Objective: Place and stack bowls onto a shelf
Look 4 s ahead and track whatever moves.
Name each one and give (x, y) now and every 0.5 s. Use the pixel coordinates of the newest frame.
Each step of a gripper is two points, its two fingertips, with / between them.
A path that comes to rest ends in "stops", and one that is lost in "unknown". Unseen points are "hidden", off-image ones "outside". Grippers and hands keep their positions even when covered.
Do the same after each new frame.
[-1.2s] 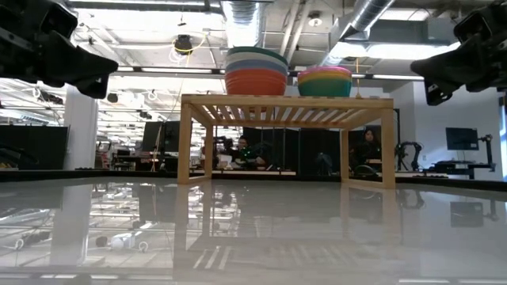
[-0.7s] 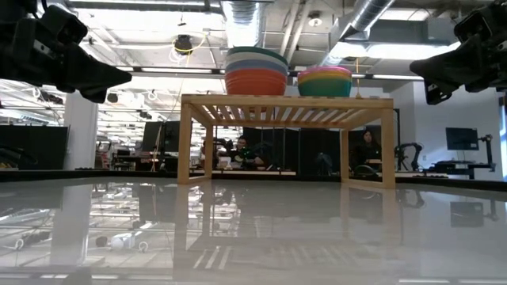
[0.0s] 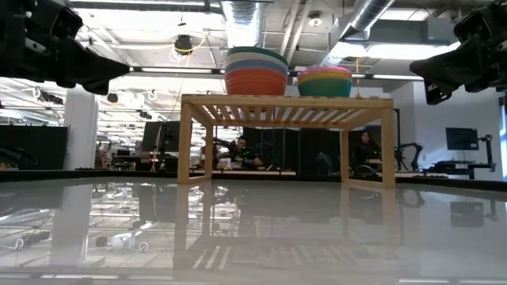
robot's left gripper: (127, 71)/(127, 71) (128, 83)/(128, 83) stops

